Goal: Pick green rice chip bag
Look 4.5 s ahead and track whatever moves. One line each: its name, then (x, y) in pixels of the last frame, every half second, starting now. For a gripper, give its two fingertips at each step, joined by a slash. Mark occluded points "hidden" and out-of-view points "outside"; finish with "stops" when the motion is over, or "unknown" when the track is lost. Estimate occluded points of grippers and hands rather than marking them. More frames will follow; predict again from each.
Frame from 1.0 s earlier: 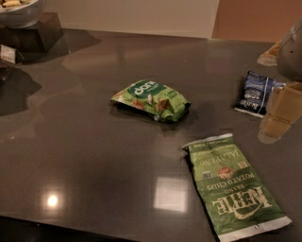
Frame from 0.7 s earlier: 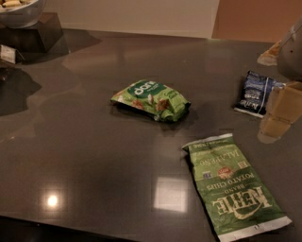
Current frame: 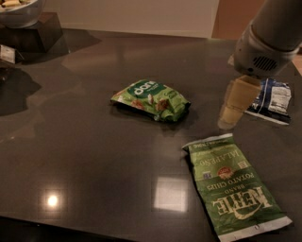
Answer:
green rice chip bag: (151, 101) (151, 101) (151, 101) (151, 101) (151, 101) (152, 101) (152, 100) (152, 96) (151, 87) (148, 71)
robot gripper: (225, 126)/(230, 61) (198, 117)/(207, 63) (178, 112)/(188, 65) (164, 111)/(175, 69) (156, 115)/(167, 74) (154, 116)/(164, 82) (155, 115)/(161, 93) (158, 107)/(161, 95) (159, 96)/(162, 86) (158, 80)/(161, 71)

